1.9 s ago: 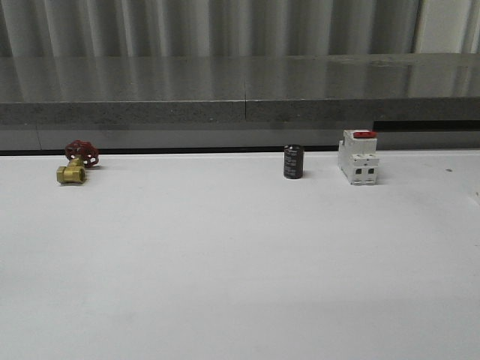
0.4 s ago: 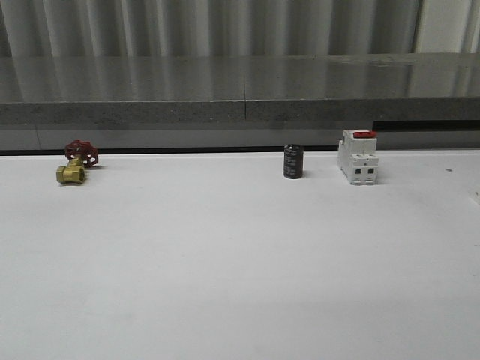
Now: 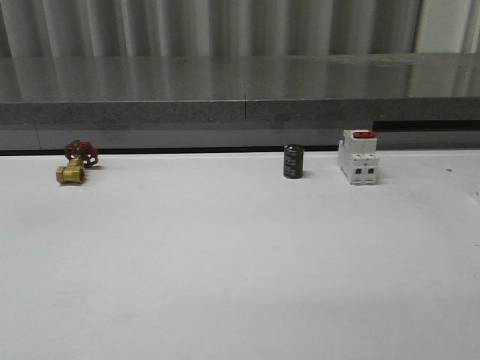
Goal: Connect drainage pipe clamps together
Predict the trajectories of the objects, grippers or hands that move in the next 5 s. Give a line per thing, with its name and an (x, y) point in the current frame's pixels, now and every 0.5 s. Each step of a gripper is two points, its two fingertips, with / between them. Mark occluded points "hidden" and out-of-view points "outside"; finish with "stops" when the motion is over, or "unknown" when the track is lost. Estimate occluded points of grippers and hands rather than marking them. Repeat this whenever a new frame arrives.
white half-ring pipe clamp: hidden hidden hidden hidden hidden hidden hidden (153, 195) (155, 210) (157, 224) (156, 229)
robot's left gripper: outside outside outside outside outside outside outside (92, 169)/(105, 168) (127, 218)/(141, 218) (127, 236)/(140, 235) (114, 238)/(154, 237)

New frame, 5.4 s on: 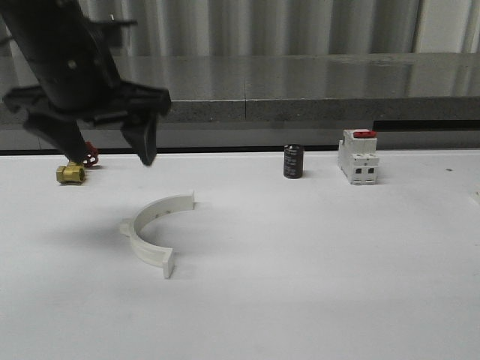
white half-ring pipe clamp: (478, 196) (478, 196) (478, 196) (478, 196) (478, 196) (478, 196) (478, 196) (477, 193) (473, 181) (469, 168) (409, 171)
robot's left gripper: (94, 167)/(144, 170) outside outside outside outside stops
robot's right gripper: outside outside outside outside outside outside outside outside outside outside (422, 144)/(441, 149)

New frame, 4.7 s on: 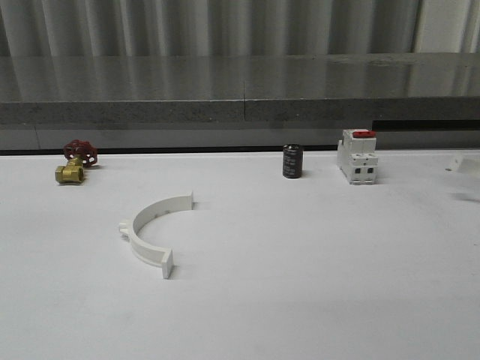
white half-ring pipe clamp: (468, 164) (370, 176) (273, 189) (245, 198) (235, 205) (215, 220) (212, 220) (211, 225) (206, 232) (201, 234) (199, 234)
robot's right gripper: outside (357, 158)/(376, 163) (271, 192)/(289, 195) (274, 194)/(292, 196) (262, 213)/(280, 215) (234, 221)/(252, 223) (233, 222)/(250, 225) (231, 228)/(248, 231) (228, 236)/(245, 240) (208, 226)/(245, 236) (205, 194)/(247, 200)

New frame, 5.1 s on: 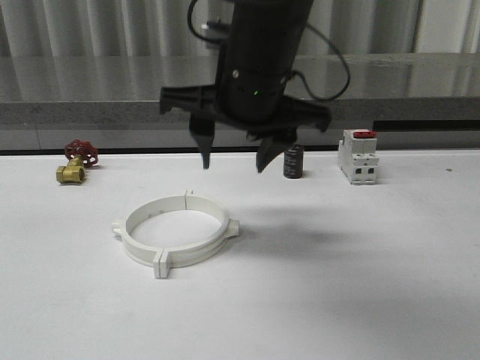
robot's right gripper: (210, 167)/(252, 172) (421, 73)/(475, 72) outside outside outside outside outside outside stops

